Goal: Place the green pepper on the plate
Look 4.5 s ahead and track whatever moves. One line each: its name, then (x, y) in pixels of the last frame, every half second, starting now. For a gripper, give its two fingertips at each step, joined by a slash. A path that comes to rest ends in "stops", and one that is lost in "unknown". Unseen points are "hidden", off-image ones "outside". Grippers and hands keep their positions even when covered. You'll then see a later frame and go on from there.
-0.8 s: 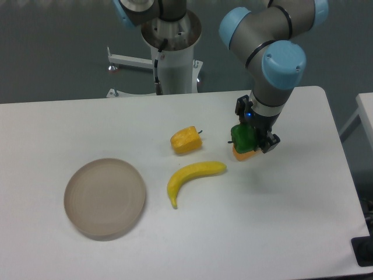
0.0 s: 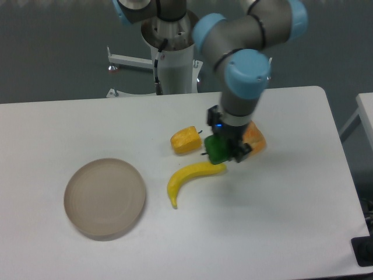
green pepper: (219, 149) (139, 169) (101, 189) (95, 195) stops
gripper: (228, 155)/(221, 146) (145, 170)/(138, 161) (105, 195)/(99, 187) (106, 204)/(88, 182) (150, 193)/(125, 173) (219, 174)/(194, 152) (251, 177)/(229, 152) (261, 170)/(244, 144) (262, 171)/(244, 145) (266, 171)/(247, 145)

